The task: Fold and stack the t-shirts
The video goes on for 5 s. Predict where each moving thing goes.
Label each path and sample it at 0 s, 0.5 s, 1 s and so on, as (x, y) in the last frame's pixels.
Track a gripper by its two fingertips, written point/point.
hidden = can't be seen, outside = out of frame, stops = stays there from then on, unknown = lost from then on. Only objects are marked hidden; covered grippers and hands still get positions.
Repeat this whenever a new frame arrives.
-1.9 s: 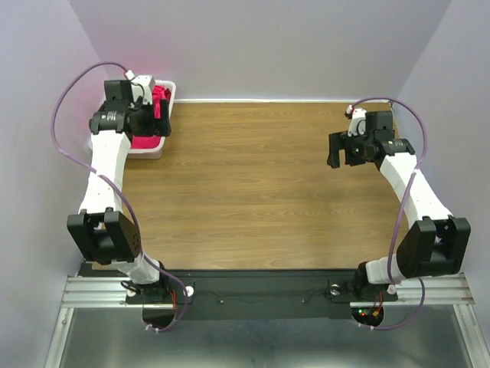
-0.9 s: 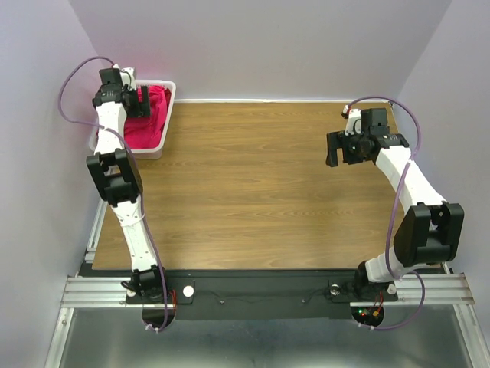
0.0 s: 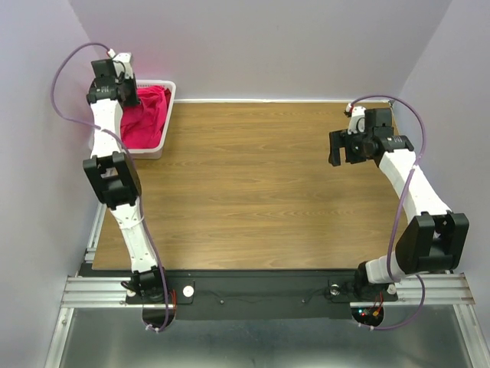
bright pink t-shirt: (140, 118) (165, 75) (250, 107) (273, 174) (270, 193) stops
robot's left gripper: (138, 100)/(138, 100) (189, 16)/(189, 16) outside (237, 80)/(237, 80) (176, 155)/(196, 164) (222, 176)/(233, 189) (223, 180)/(234, 192) (224, 182)/(235, 194) (229, 182)/(239, 195) (230, 170)/(234, 189) (236, 177)/(233, 194)
robot's right gripper: (330, 159)/(353, 155) (330, 152)/(354, 148) (336, 144)/(362, 140) (342, 146)/(369, 142) (331, 194)/(348, 186) (328, 203)/(338, 200) (323, 219)/(329, 216) (322, 216)/(327, 213) (324, 217)/(324, 217) (323, 215)/(323, 215) (323, 211)/(323, 211)

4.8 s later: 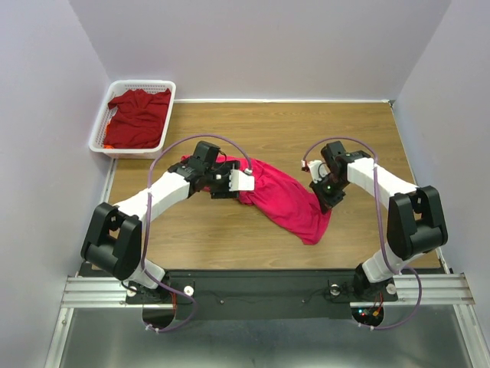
bright pink t-shirt: (266, 192) (266, 192) (266, 192) (266, 192) (266, 192) (267, 189) (268, 165) (274, 130) (274, 112) (277, 139) (284, 187)
robot's left gripper: (232, 174)/(232, 192) (240, 179)/(235, 195) (244, 179)/(240, 194) (244, 183)/(239, 197) (247, 181)/(246, 182) (245, 160)/(245, 160) (215, 103)/(215, 103) (188, 57)/(188, 57) (166, 50)/(166, 50) (114, 95)/(114, 95) (155, 105)/(155, 105)
robot's right gripper: (323, 212)/(323, 212) (323, 211)/(323, 211) (325, 211)/(325, 211) (327, 212)/(327, 212) (329, 212)/(329, 212) (334, 205)/(334, 205) (361, 147)/(361, 147) (389, 105)/(389, 105) (412, 78)/(412, 78) (473, 85)/(473, 85) (417, 94)/(417, 94)

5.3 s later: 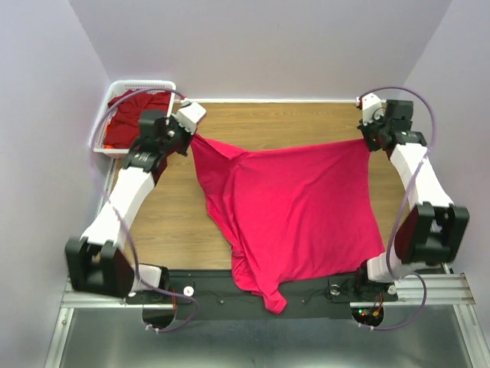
bright pink t-shirt: (289, 215) (282, 189) (276, 180) stops
robot's left gripper: (192, 134)/(192, 134) (208, 107)/(208, 107) (192, 110)/(208, 118) (202, 176)/(209, 187) (200, 201)/(204, 208) (191, 194)/(198, 205) (209, 183)/(217, 194) (209, 188)/(217, 199) stops
robot's right gripper: (371, 139)/(371, 139) (358, 131)/(358, 131) (354, 133)/(376, 126) (351, 191)/(363, 186) (353, 204)/(363, 201) (350, 186)/(366, 181) (370, 202)/(385, 205) (366, 207)/(367, 208) (340, 180)/(347, 182) (348, 186)/(354, 188) (344, 191)/(352, 193)

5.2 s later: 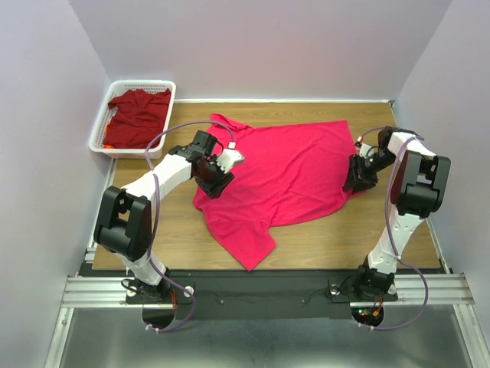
bright pink t-shirt: (273, 178) (273, 178) (275, 180) (276, 182) (276, 182) (277, 183) (277, 185) (278, 187) (279, 189) (277, 193) (276, 197)
robot's left gripper: (212, 186)/(220, 196) (211, 194)/(216, 200) (206, 202)/(209, 206) (213, 194)/(218, 205) (230, 234)/(231, 242) (213, 243)/(212, 249) (210, 201)/(212, 207) (193, 227)/(194, 230) (212, 181)/(215, 185) (200, 206)/(202, 209) (216, 145)/(221, 151)
robot's right gripper: (344, 190)/(351, 193) (352, 190)/(352, 190) (376, 219)/(376, 219) (375, 202)/(386, 200) (357, 208)/(361, 207) (358, 209)/(366, 208) (358, 198)/(364, 197) (359, 213)/(365, 211) (353, 180)/(359, 178) (349, 185)/(355, 184) (345, 163)/(351, 162)

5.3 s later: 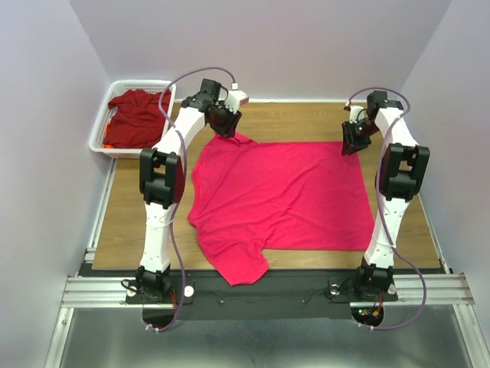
robot's left gripper: (229, 131)/(235, 136) (233, 138)/(240, 142) (237, 137)/(245, 142) (241, 141)/(243, 142) (246, 126)/(247, 127) (238, 120)/(245, 125) (221, 119)/(227, 121) (227, 130)/(229, 131) (246, 130)/(252, 137) (215, 116)/(224, 123) (223, 144)/(230, 149)
robot's right gripper: (343, 155)/(348, 154) (341, 162)/(346, 162) (341, 163)/(346, 163) (341, 164)/(346, 164) (341, 164)/(346, 164) (341, 159)/(346, 159) (341, 154)/(343, 154) (343, 155)/(344, 155) (343, 156)/(345, 156) (342, 155)/(344, 155) (341, 161)/(342, 160)

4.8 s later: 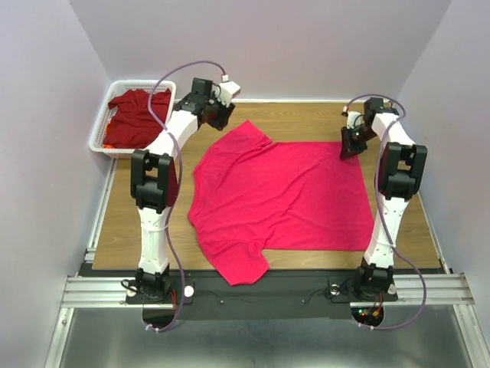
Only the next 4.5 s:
bright pink t-shirt: (274, 198) (274, 197) (272, 196) (271, 195) (271, 195) (271, 195) (271, 195) (271, 195) (270, 195) (265, 192)
robot's left gripper: (220, 119)/(227, 125) (209, 150)/(216, 153) (200, 131)/(210, 135) (205, 115)/(217, 120) (215, 117)/(228, 122) (218, 121)/(230, 126) (220, 127)/(224, 128) (222, 128)/(223, 128) (221, 127)/(221, 127) (211, 115)/(211, 115)
robot's right gripper: (341, 159)/(343, 159) (342, 161)/(344, 161) (336, 149)/(343, 149) (349, 137)/(357, 136) (349, 140)/(356, 140) (347, 141)/(355, 140) (347, 140)/(355, 140) (346, 140)/(353, 140) (346, 139)/(346, 139) (341, 140)/(341, 140)

